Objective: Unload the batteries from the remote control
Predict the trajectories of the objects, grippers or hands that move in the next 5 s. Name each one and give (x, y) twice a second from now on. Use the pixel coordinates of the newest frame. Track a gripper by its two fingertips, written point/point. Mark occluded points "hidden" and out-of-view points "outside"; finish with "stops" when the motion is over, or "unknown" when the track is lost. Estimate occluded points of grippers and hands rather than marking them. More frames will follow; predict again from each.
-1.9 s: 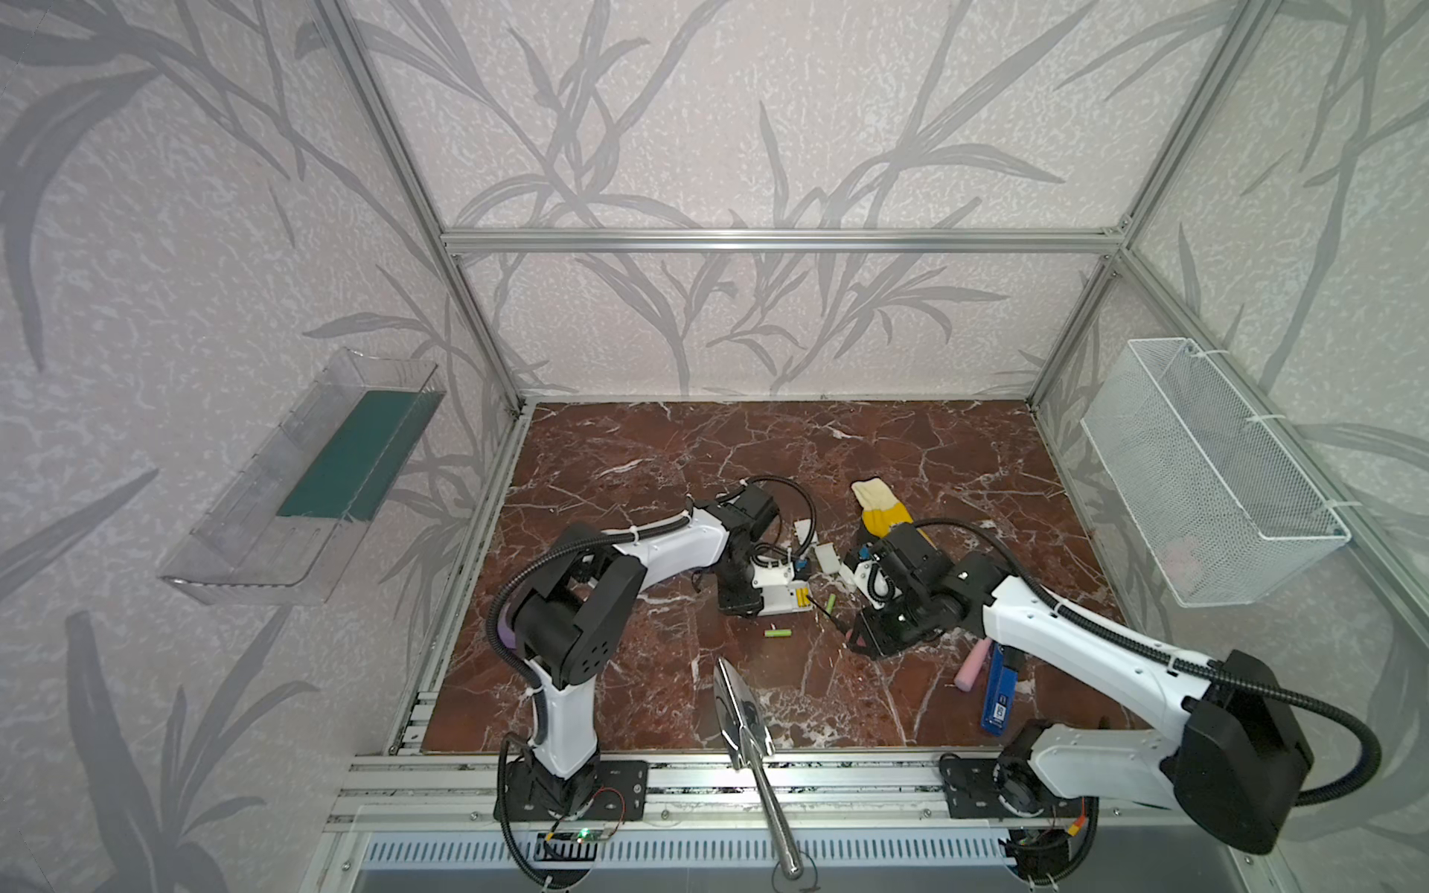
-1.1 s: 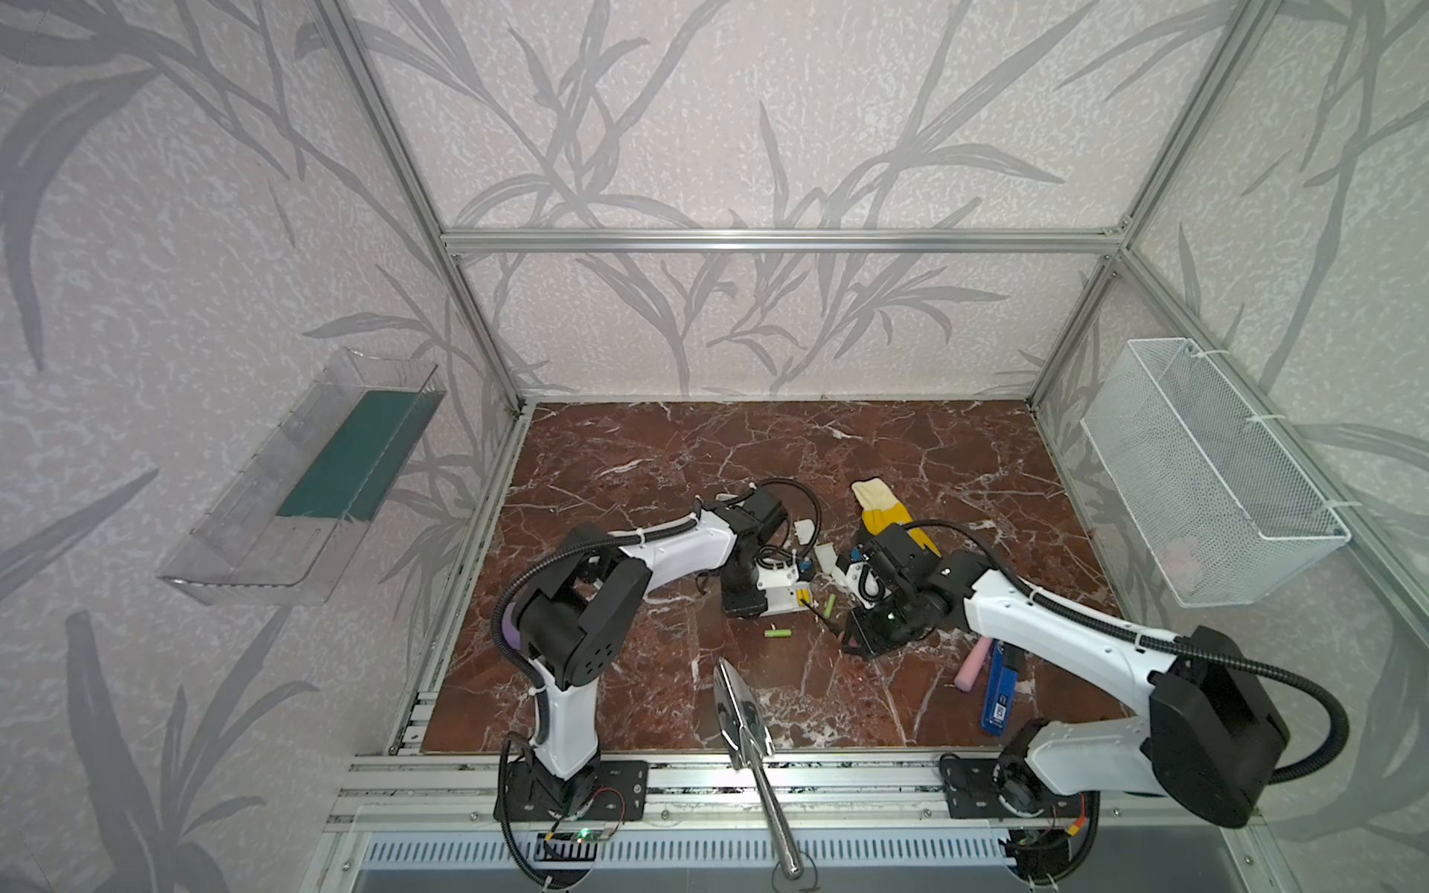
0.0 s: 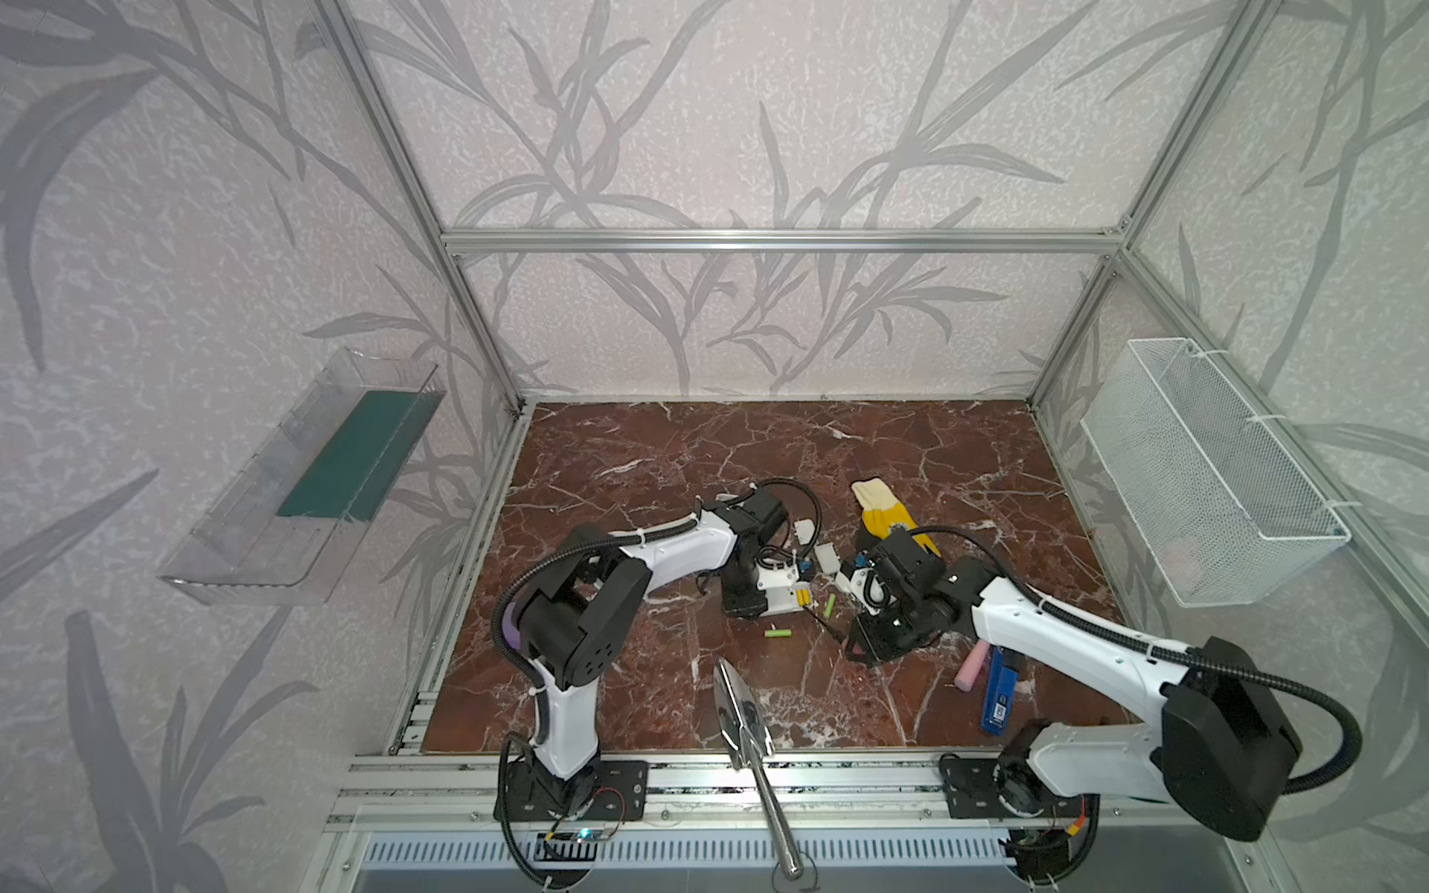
robot's right gripper: (847, 656)/(857, 652) (847, 660)/(857, 656) (838, 677)/(848, 674) (836, 676)/(846, 672) (836, 674)/(847, 671) (834, 677)/(845, 674) (830, 678)/(840, 675) (831, 678)/(842, 675) (830, 678)/(840, 676) (823, 679)/(833, 676) (815, 672)/(824, 670)

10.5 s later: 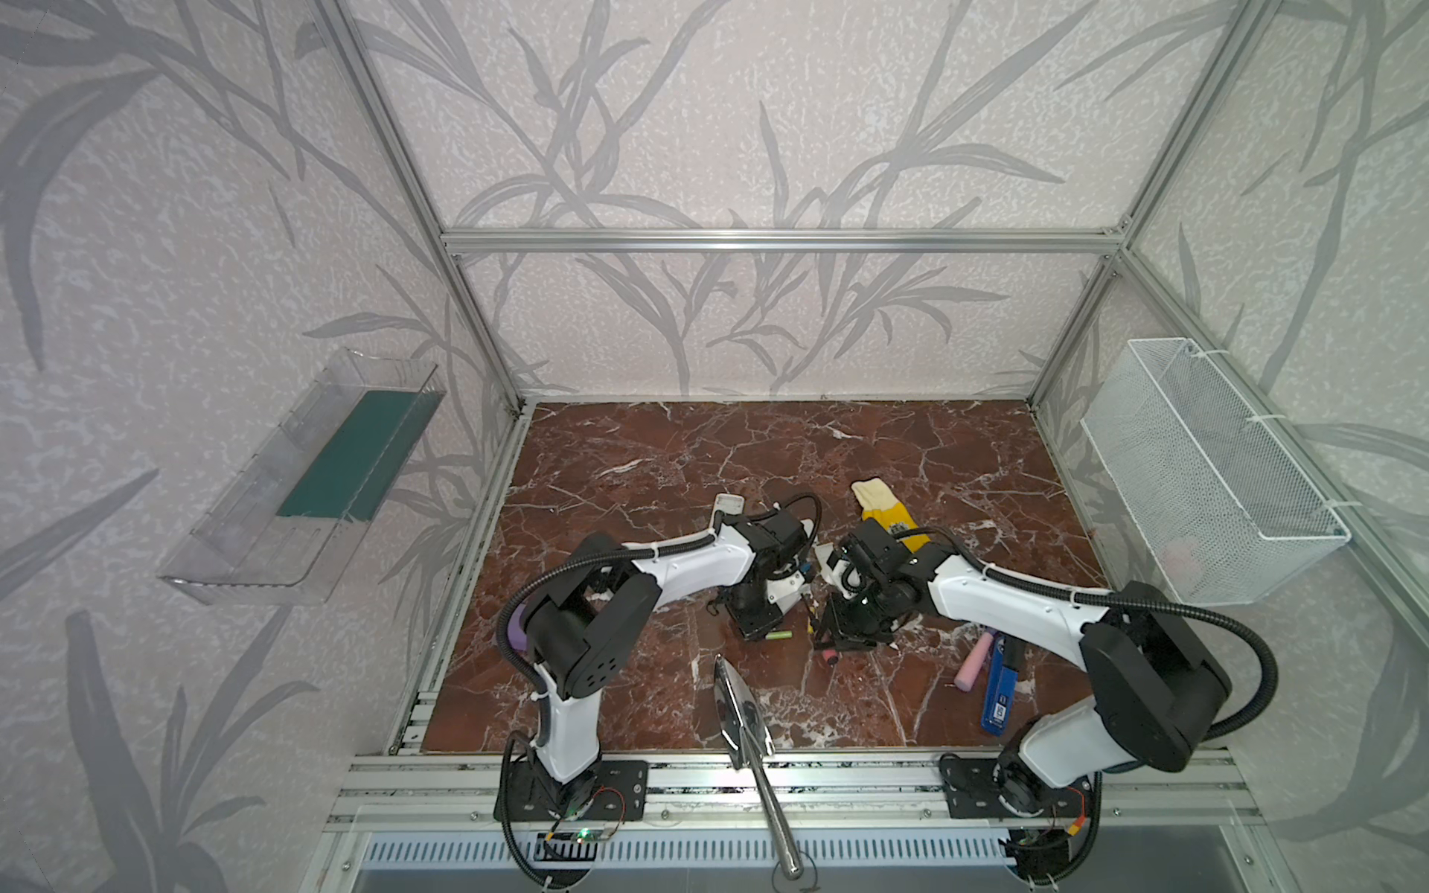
red-handled screwdriver: (815, 618) (811, 620) (811, 621) (819, 612) (822, 612) (821, 615) (819, 616) (819, 618) (825, 616) (837, 616) (853, 621)

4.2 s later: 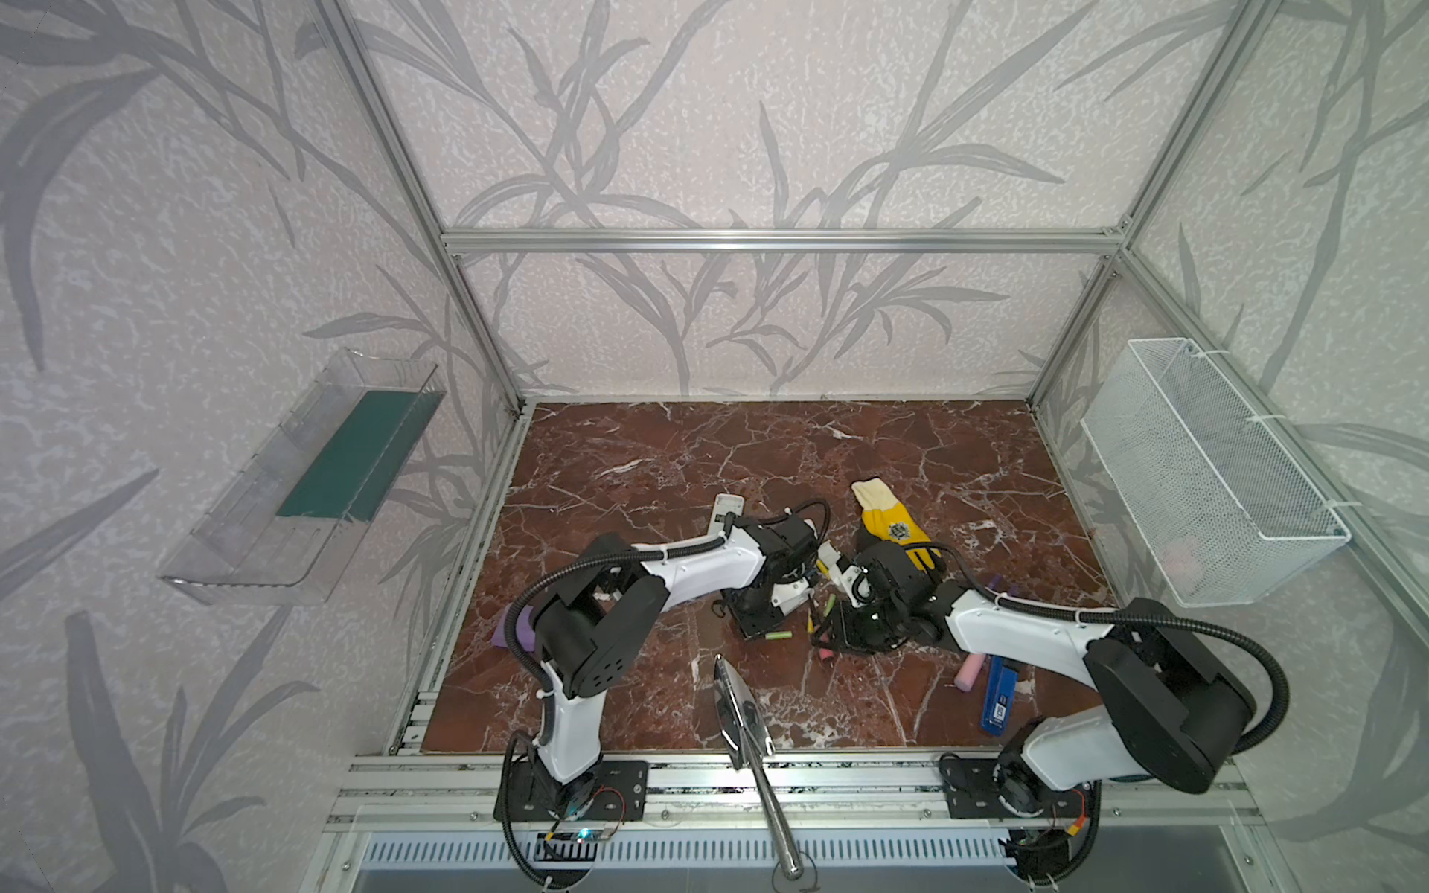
red-handled screwdriver: (828, 614) (844, 619) (860, 624) (873, 628) stops
robot's left gripper: (741, 612)/(754, 638) (739, 608)/(753, 637) (725, 599)/(745, 631) (718, 590)/(740, 627) (712, 569)/(742, 615) (702, 556)/(737, 599) (690, 545)/(732, 584) (627, 540)/(682, 559) (580, 540)/(639, 544) stops
robot's right gripper: (812, 642)/(822, 643) (820, 638)/(830, 639) (853, 649)/(864, 649) (875, 665)/(887, 665) (879, 661)/(891, 661) (874, 656)/(891, 655) (854, 647)/(906, 640) (877, 593)/(931, 584) (936, 543)/(994, 540) (924, 530)/(979, 524) (915, 530)/(967, 523)

